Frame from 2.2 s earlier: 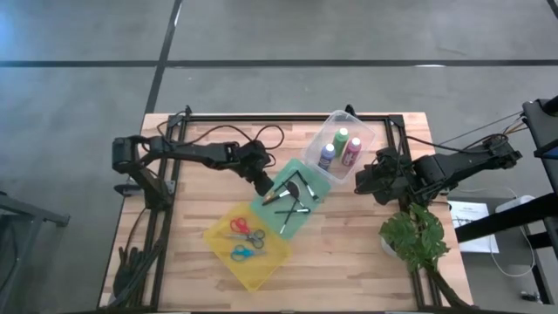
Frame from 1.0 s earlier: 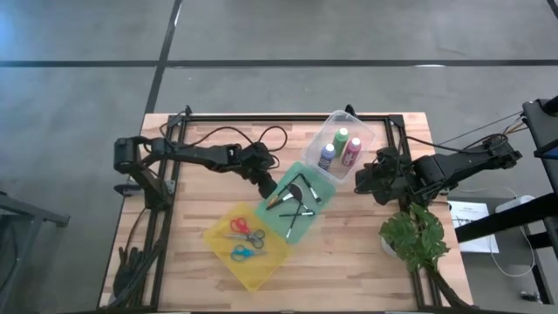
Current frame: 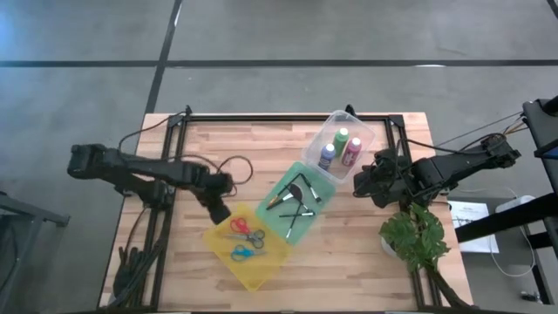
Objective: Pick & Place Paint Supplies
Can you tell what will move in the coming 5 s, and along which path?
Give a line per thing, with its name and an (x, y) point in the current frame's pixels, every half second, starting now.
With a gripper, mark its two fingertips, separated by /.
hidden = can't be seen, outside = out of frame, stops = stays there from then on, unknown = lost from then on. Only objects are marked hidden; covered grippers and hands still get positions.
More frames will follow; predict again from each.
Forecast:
robot's left gripper: (221, 208)/(221, 208) (229, 224)/(229, 224) (218, 223)/(218, 223) (197, 293)/(197, 293) outside (252, 304)/(252, 304) (265, 297)/(265, 297) (236, 311)/(236, 311) (230, 288)/(230, 288) (239, 278)/(239, 278) (240, 273)/(240, 273)

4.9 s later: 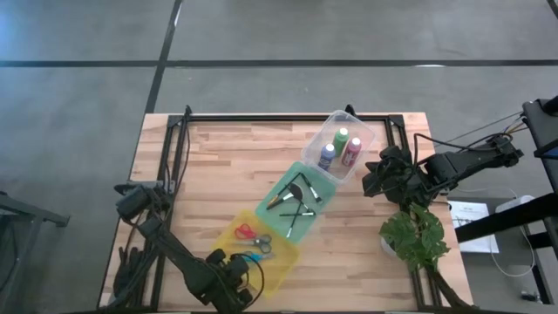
robot's left gripper: (240, 276)/(240, 276) (235, 277)/(235, 277) (211, 258)/(211, 258) (270, 195)/(270, 195) (246, 185)/(246, 185) (230, 190)/(230, 190) (227, 194)/(227, 194) stops
robot's right gripper: (366, 165)/(366, 165) (365, 165)/(365, 165) (365, 172)/(365, 172) (365, 180)/(365, 180) (361, 180)/(361, 180) (358, 185)/(358, 185) (349, 197)/(349, 197) (339, 198)/(339, 198) (293, 168)/(293, 168) (318, 163)/(318, 162) (343, 172)/(343, 172)

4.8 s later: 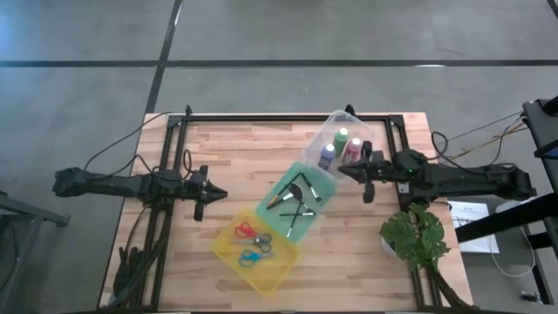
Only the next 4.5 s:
robot's right gripper: (337, 169)/(337, 169) (349, 175)/(349, 175) (349, 180)/(349, 180) (355, 187)/(355, 187) (353, 192)/(353, 192) (353, 194)/(353, 194) (354, 192)/(354, 192) stops

